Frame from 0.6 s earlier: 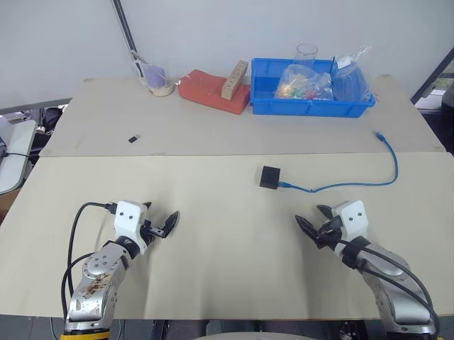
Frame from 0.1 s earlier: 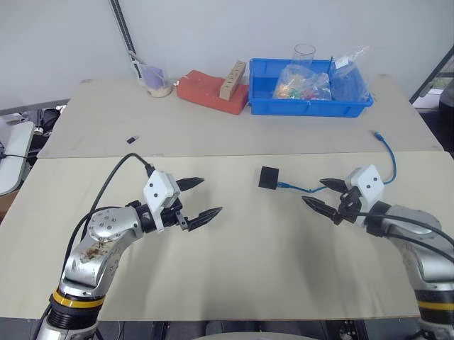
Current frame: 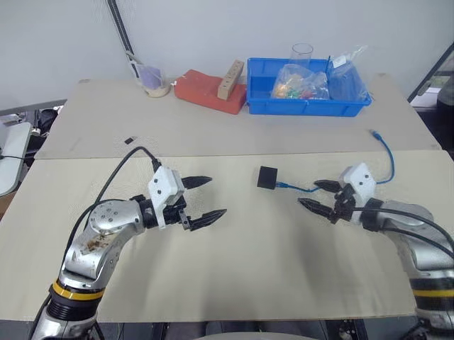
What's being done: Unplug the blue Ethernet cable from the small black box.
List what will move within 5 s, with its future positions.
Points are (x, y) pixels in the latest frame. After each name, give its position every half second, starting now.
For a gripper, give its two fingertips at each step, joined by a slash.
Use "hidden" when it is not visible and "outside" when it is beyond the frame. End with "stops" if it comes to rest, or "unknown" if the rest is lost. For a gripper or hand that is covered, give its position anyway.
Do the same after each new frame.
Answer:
small black box: (268, 178) (267, 179) (267, 181) (241, 174) (229, 173) (228, 177) (228, 181) (230, 183) (232, 183) stops
blue Ethernet cable: (357, 183) (355, 182) (354, 182) (332, 177) (320, 177) (318, 179) (316, 182) (317, 183) (318, 185) stops
left gripper: (212, 178)/(227, 210) (212, 184)/(226, 217) (213, 190)/(226, 225) (217, 174)/(231, 192) (223, 169)/(236, 180) (226, 172)/(235, 181) (229, 175)/(235, 182) (231, 177)/(237, 183) (232, 177)/(238, 183) stops
right gripper: (297, 199)/(314, 183) (286, 195)/(295, 185) (275, 191)/(277, 186) (255, 182)/(255, 175) (245, 182)/(244, 172) (245, 189)/(245, 174) (244, 194)/(246, 177) (243, 193)/(245, 182) (244, 193)/(246, 185) (247, 193)/(249, 187) (248, 196)/(250, 189)

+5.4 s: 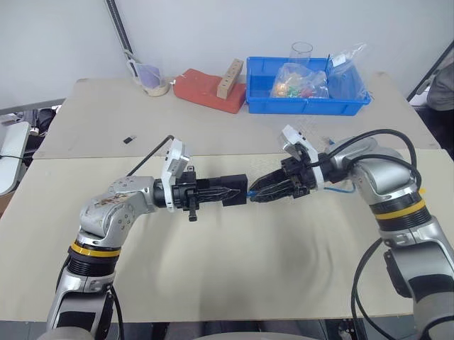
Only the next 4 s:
small black box: (234, 191) (235, 193) (235, 193) (235, 194) (235, 194) (215, 188) (184, 170) stops
blue Ethernet cable: (322, 188) (321, 191) (321, 191) (321, 192) (321, 193) (348, 196) stops
left gripper: (235, 184)/(240, 191) (236, 186)/(241, 193) (236, 187)/(241, 194) (236, 188)/(241, 194) (236, 188)/(241, 195) (217, 183)/(221, 189) (185, 166)/(190, 171) (183, 164)/(190, 169) (157, 181)/(178, 194)
right gripper: (250, 199)/(249, 190) (250, 200)/(248, 188) (250, 201)/(248, 189) (248, 205)/(248, 193) (248, 203)/(249, 198) (268, 217)/(270, 209) (250, 186)/(263, 157) (248, 183)/(266, 158) (264, 190)/(281, 166)

